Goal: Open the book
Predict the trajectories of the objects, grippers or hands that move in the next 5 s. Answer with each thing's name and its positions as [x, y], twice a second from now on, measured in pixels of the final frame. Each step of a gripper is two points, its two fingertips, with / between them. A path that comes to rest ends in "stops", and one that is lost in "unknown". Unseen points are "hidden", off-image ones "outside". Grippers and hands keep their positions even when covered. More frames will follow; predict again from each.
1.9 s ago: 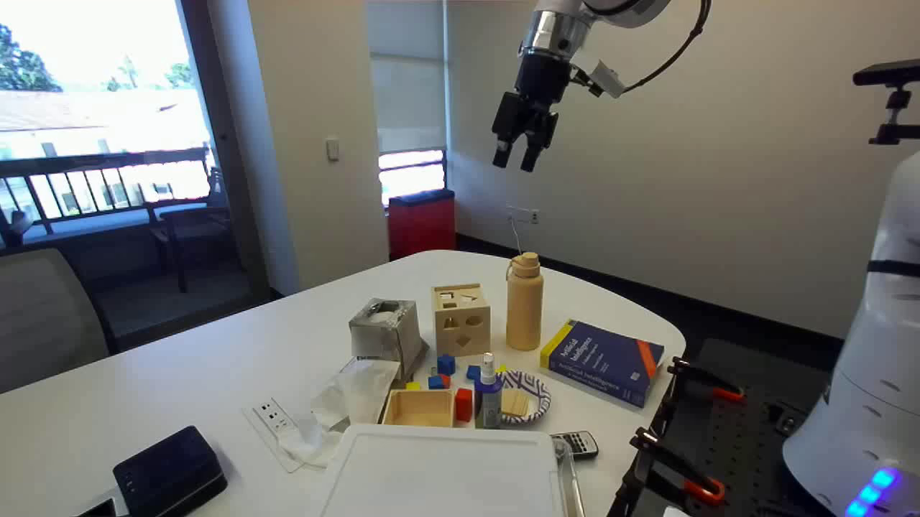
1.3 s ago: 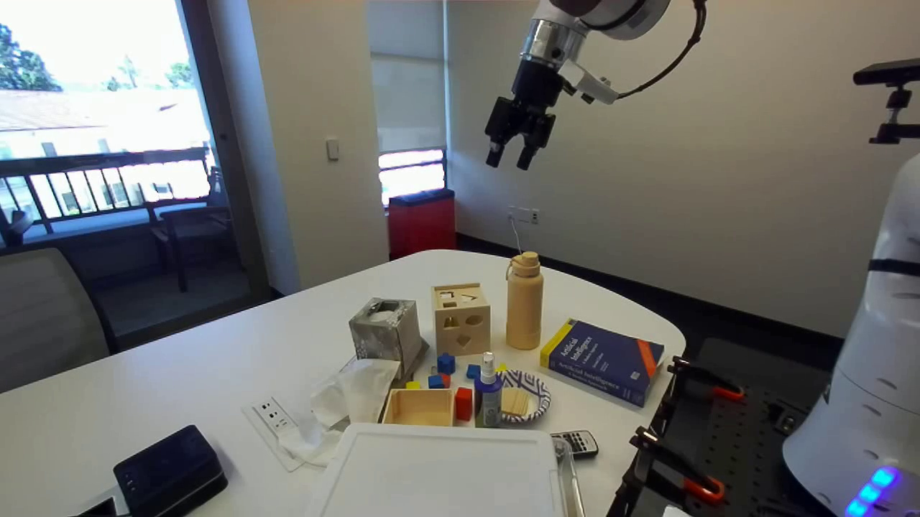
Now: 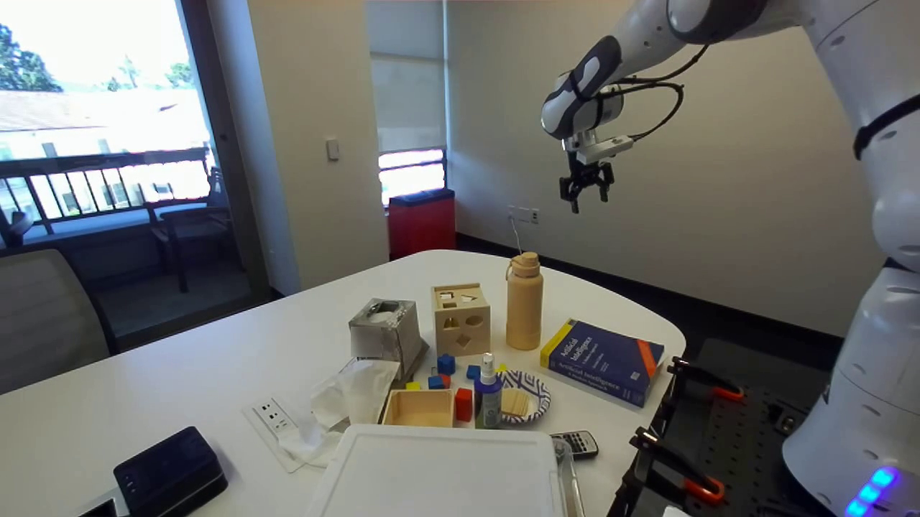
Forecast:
gripper: [603, 202]/[577, 212] [624, 240]/[602, 251] [634, 247]/[613, 256] [635, 251]/[614, 260] [645, 282]/[626, 289] [636, 295]/[623, 297] [626, 311]/[617, 310] [622, 332]/[616, 328] [620, 336]/[614, 331] [621, 334]/[614, 329] [624, 327]/[617, 318]

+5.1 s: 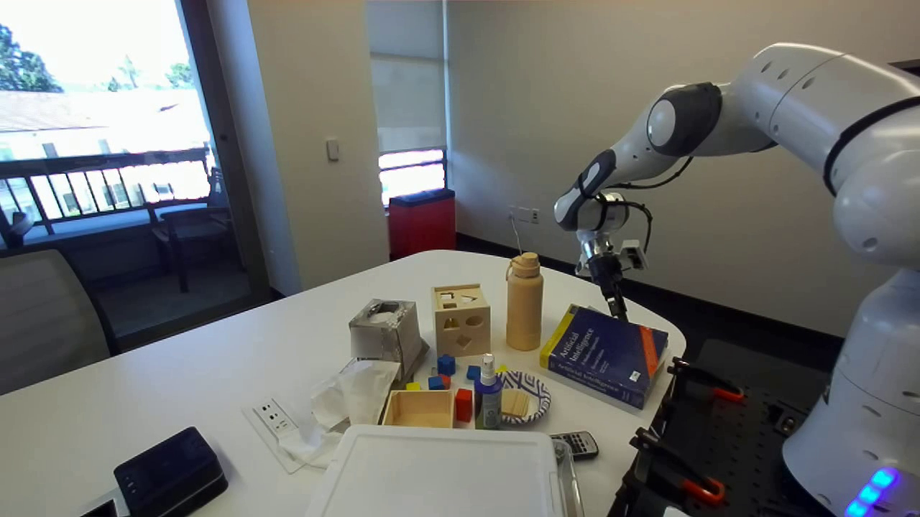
blue textbook: [604, 355] [605, 352] [605, 352] [605, 350] [605, 349] [605, 346] [602, 346] [598, 355] [593, 370] [586, 391] [588, 385]
gripper: [625, 327]/[618, 317] [624, 328]/[619, 316] [624, 328]/[622, 314] [627, 328]/[628, 313] [625, 331]/[628, 315] [629, 328]/[635, 309] [633, 337]/[640, 317] [637, 359]/[645, 338] [643, 385]/[653, 367] [648, 400]/[660, 384] [640, 370]/[651, 358]

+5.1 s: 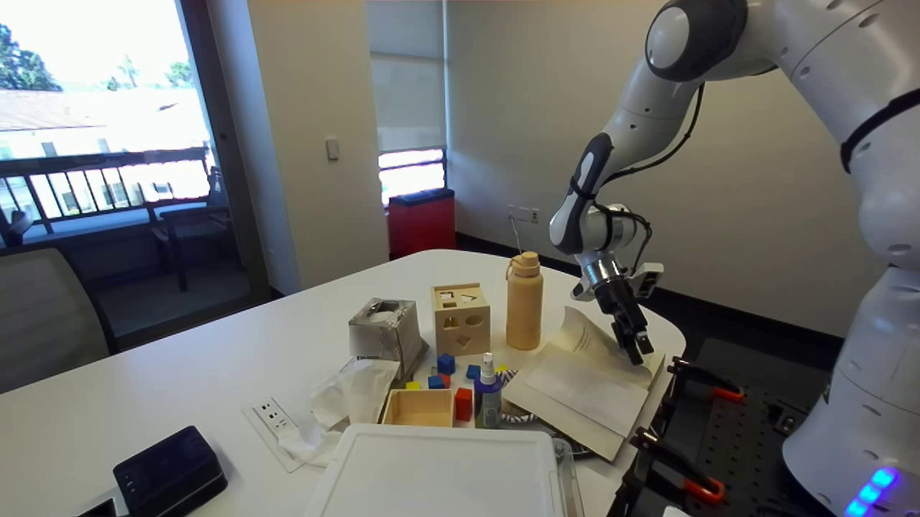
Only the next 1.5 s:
gripper: [639, 365]/[649, 355] [628, 340]/[635, 342] [638, 333]/[639, 346] [652, 324]/[648, 340]

